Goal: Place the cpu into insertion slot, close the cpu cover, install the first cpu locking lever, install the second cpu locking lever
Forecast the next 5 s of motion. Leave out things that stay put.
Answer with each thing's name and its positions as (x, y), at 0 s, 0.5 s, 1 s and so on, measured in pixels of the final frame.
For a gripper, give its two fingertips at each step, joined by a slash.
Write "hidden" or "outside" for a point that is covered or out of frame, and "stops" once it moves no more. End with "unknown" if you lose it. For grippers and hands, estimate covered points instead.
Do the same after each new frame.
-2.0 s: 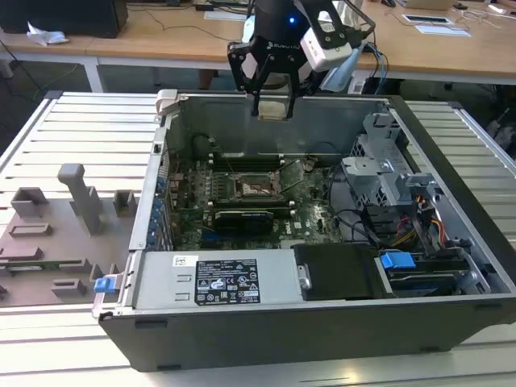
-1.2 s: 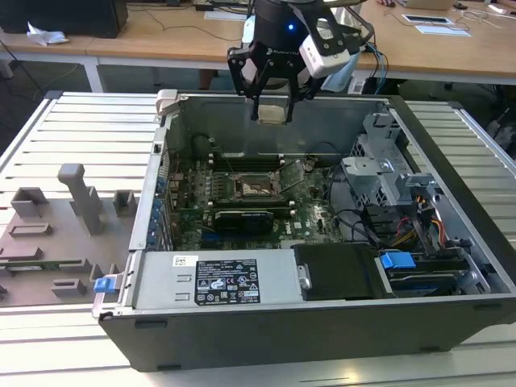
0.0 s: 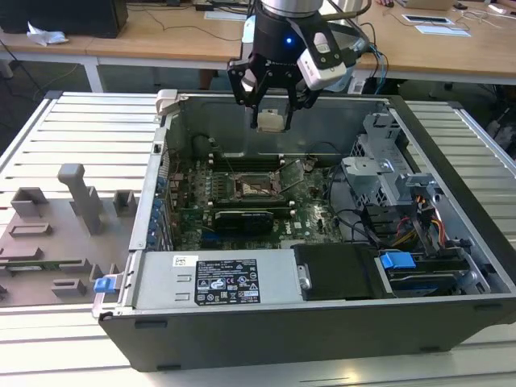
square silver cpu chip: (271, 122) (271, 124) (270, 126) (270, 128) (269, 130) (269, 132) (269, 134) (269, 136) (269, 139) (268, 142) (268, 144)
gripper: (284, 128)/(256, 126) (283, 130)/(256, 128) (283, 131)/(256, 130) (283, 133)/(256, 132) (283, 135)/(255, 134) (282, 137)/(255, 136) (282, 139)/(255, 138) (282, 141)/(255, 140) (281, 144)/(255, 143) (281, 146)/(255, 145) (281, 148)/(254, 147)

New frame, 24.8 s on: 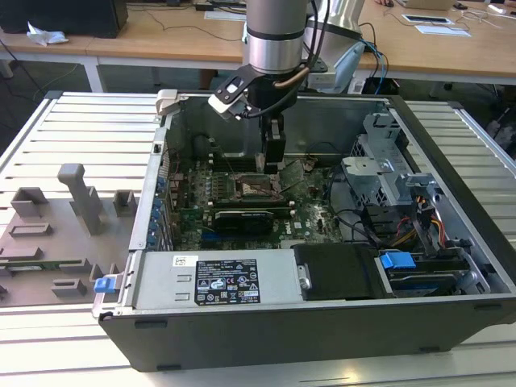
square silver cpu chip: (269, 162) (269, 163) (269, 164) (268, 164) (268, 166) (268, 168) (266, 170) (265, 171) (263, 172) (261, 172) (259, 173)
gripper: (270, 173)/(268, 157) (270, 174)/(267, 158) (270, 174)/(267, 158) (269, 175)/(267, 159) (269, 176)/(267, 160) (269, 178)/(266, 162) (268, 180)/(265, 164) (261, 180)/(259, 164) stops

